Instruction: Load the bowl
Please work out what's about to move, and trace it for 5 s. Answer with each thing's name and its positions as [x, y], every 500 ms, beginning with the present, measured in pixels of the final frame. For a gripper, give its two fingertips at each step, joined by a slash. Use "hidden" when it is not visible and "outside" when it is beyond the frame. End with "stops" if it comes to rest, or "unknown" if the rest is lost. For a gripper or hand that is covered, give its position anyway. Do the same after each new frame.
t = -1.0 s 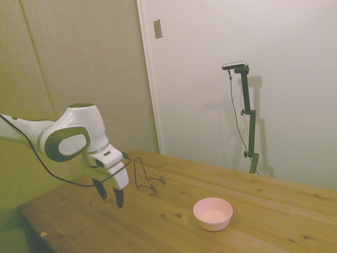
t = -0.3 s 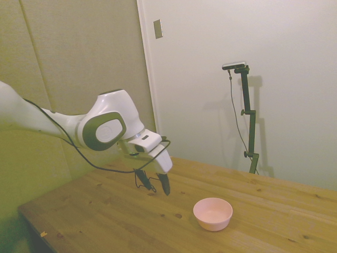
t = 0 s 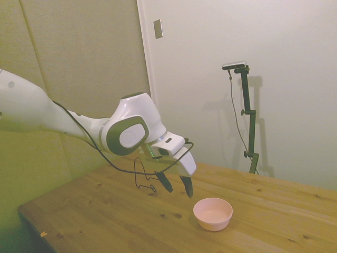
pink bowl: [213, 214] [213, 214] [213, 214] [213, 214] [214, 214] [211, 210] [189, 192] [167, 173] [154, 163] [150, 171] [146, 169]
gripper: [189, 194]/[171, 189] [205, 205]/[187, 199] [212, 213]/[194, 207] [209, 212]/[196, 207] [205, 212]/[199, 209] [199, 202]/[198, 202] [165, 166]/[165, 166] [154, 157]/[154, 157] [146, 154]/[146, 154] [142, 160]/[142, 160] [139, 157]/[139, 157]

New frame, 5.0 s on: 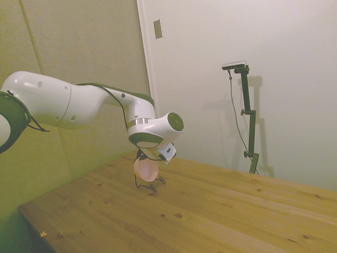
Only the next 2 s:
gripper: [139, 157]/[139, 157] [139, 159]/[139, 159] [140, 162]/[140, 162] [143, 163]/[143, 163] [143, 166]/[139, 162]

